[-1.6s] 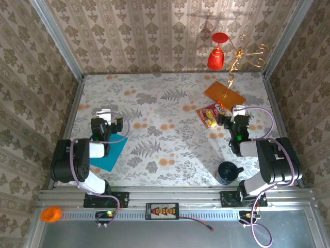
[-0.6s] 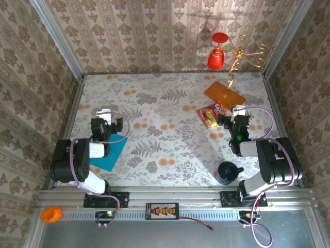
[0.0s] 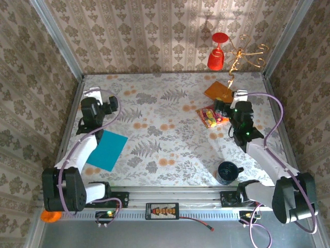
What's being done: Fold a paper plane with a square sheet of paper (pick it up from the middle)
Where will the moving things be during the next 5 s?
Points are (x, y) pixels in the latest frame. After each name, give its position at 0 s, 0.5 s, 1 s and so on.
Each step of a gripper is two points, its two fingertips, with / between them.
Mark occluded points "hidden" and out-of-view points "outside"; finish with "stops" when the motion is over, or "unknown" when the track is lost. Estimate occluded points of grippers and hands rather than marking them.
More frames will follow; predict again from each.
blue square paper sheet: (107, 150) (107, 150) (107, 150) (118, 142) (156, 136) (158, 137) (158, 137) (162, 139) (166, 142) stops
robot's left gripper: (92, 99)/(111, 96) (102, 130)/(116, 121) (98, 144)/(111, 134) (115, 136)/(127, 130) (155, 132)/(167, 131) (143, 126)/(154, 121) (139, 132)/(150, 126) (145, 131)/(159, 127) (152, 133)/(168, 132) (156, 135)/(173, 136) (159, 135)/(175, 137)
robot's right gripper: (220, 98)/(239, 100) (186, 104)/(204, 105) (169, 107)/(185, 111) (170, 108)/(186, 113) (183, 109)/(199, 114) (172, 114)/(183, 116) (161, 123)/(168, 124) (172, 128)/(180, 132) (183, 115)/(194, 122) (194, 118)/(208, 126) (195, 118)/(209, 126)

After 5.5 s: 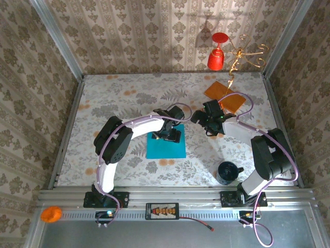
robot's left gripper: (159, 137)/(175, 140) (160, 138)/(174, 140) (162, 135)/(169, 135) (170, 121)/(174, 120) (167, 129)/(171, 128) (164, 134)/(167, 133) (163, 133)/(167, 132) (154, 135)/(164, 132) (157, 135)/(166, 132) (158, 137)/(164, 136) (158, 138)/(163, 137)
robot's right gripper: (196, 118)/(210, 127) (197, 119)/(211, 127) (197, 119)/(211, 128) (197, 115)/(208, 122) (184, 126)/(190, 128) (174, 130)/(176, 131) (175, 134)/(176, 135) (175, 131)/(176, 131) (174, 133)/(175, 133) (179, 128)/(181, 128) (185, 125)/(186, 126)

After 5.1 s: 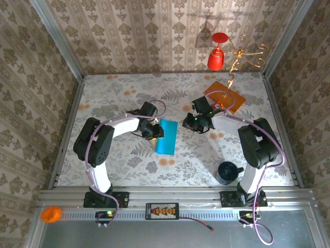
robot's left gripper: (158, 138)/(162, 137) (158, 138)/(163, 137) (158, 138)/(163, 138) (158, 138)/(163, 138) (158, 139)/(164, 139) (158, 139)/(164, 139) (158, 139)/(164, 139) (158, 139)/(164, 139) (158, 139)/(163, 139) (158, 139)/(164, 139) (160, 130)/(165, 129)
robot's right gripper: (185, 125)/(186, 126) (185, 124)/(186, 125) (184, 125)/(186, 126) (185, 126)/(186, 127) (184, 127)/(186, 127) (183, 128)/(185, 128) (178, 128)/(180, 129) (175, 130)/(176, 131) (172, 135)/(173, 136) stops

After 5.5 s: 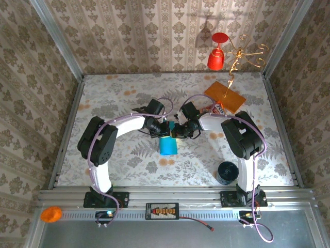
robot's left gripper: (169, 136)/(169, 136) (169, 137)/(169, 137) (164, 139)/(165, 139) (153, 136)/(154, 136) (166, 134)/(166, 134) (150, 130)/(150, 130) (166, 129)/(166, 129) (151, 122)/(151, 122) (166, 124)/(166, 124) (159, 121)/(159, 121) (158, 121)/(158, 121)

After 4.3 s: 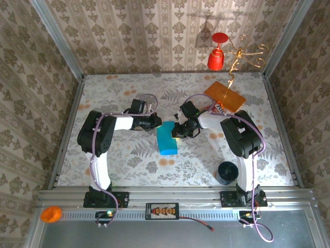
blue square paper sheet: (167, 138) (167, 138) (167, 138) (167, 138) (167, 138) (167, 138) (167, 138) (167, 138) (167, 138) (169, 137) (173, 134)
robot's left gripper: (162, 124)/(162, 123) (152, 117)/(152, 117) (166, 135)/(166, 135) (165, 142)/(165, 141) (153, 144)/(153, 144) (166, 145)/(166, 145) (157, 151)/(157, 151) (165, 143)/(165, 143) (161, 154)/(161, 154) (153, 146)/(154, 145) (158, 132)/(164, 129)
robot's right gripper: (175, 139)/(175, 139) (175, 139)/(175, 139) (175, 139)/(175, 139) (175, 139)/(175, 139) (175, 139)/(175, 139) (175, 139)/(175, 139) (175, 139)/(175, 139) (175, 139)/(175, 139) (175, 139)/(175, 139) (177, 135)/(177, 135) (178, 128)/(185, 129)

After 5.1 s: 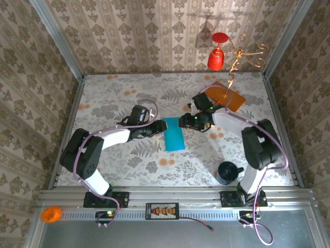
robot's left gripper: (161, 130)/(167, 127) (167, 128)/(172, 125) (167, 131)/(172, 129) (167, 130)/(172, 128) (167, 130)/(172, 128) (167, 131)/(172, 129) (168, 128)/(170, 128) (169, 129)/(170, 129) (169, 128)/(170, 127) stops
robot's right gripper: (181, 125)/(188, 127) (189, 133)/(196, 136) (188, 138)/(194, 140) (184, 144)/(189, 147) (182, 144)/(185, 146) (182, 143)/(183, 144) (184, 146)/(185, 146) (178, 139)/(178, 139) (174, 139)/(174, 139) (172, 136)/(173, 137) (171, 134)/(171, 134)

